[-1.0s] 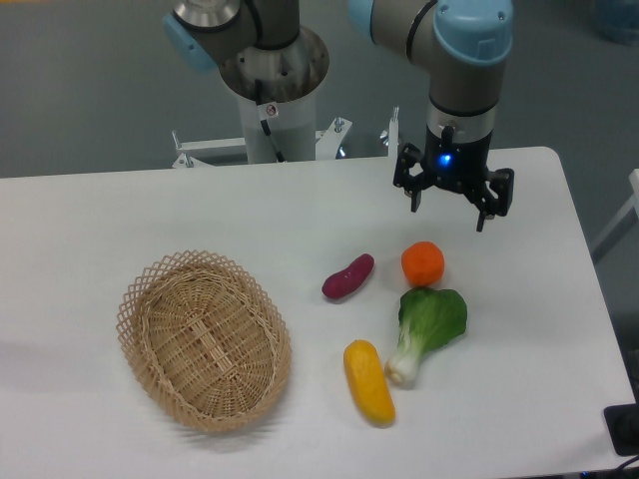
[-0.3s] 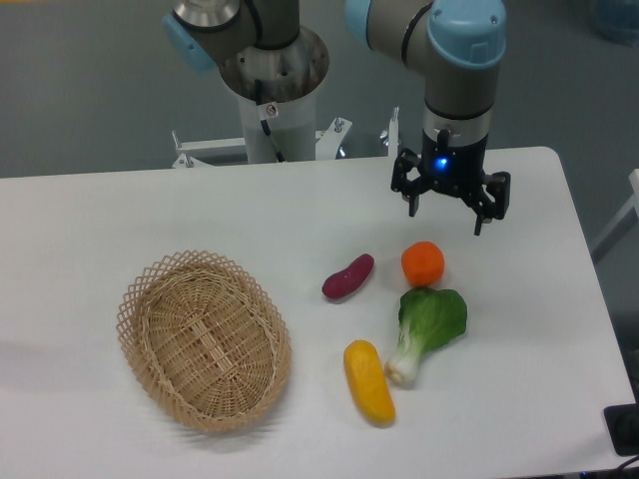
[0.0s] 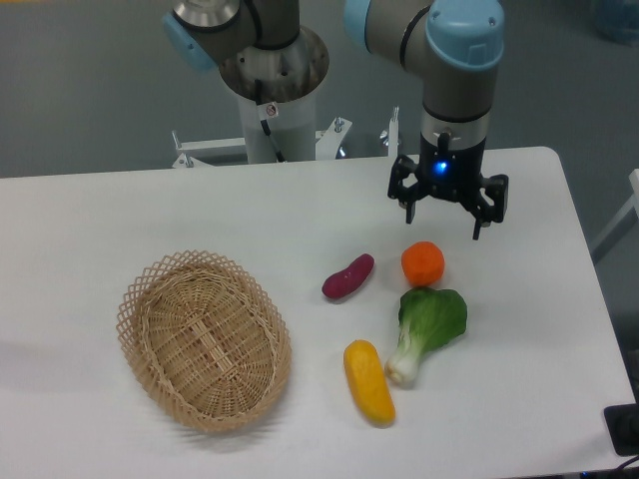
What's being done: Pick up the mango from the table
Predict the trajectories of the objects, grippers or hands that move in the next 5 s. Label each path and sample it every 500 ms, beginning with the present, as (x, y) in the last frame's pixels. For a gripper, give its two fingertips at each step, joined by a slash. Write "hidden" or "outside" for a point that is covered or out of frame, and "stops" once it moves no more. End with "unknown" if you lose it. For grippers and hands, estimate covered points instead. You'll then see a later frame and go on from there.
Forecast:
yellow mango: (368, 383) (368, 383) (368, 383) (368, 383) (368, 383) (368, 383) (368, 384) (365, 387) (368, 385) (384, 371) (411, 315)
gripper: (473, 235)/(412, 220) (444, 269)/(383, 259) (414, 336)/(354, 331) (402, 377)/(344, 372) (395, 379)/(340, 374) (391, 378)/(337, 373) (389, 380)/(341, 376) (383, 380)/(347, 378) (383, 381)/(351, 379) (401, 370)/(365, 369) (438, 305)/(398, 304)

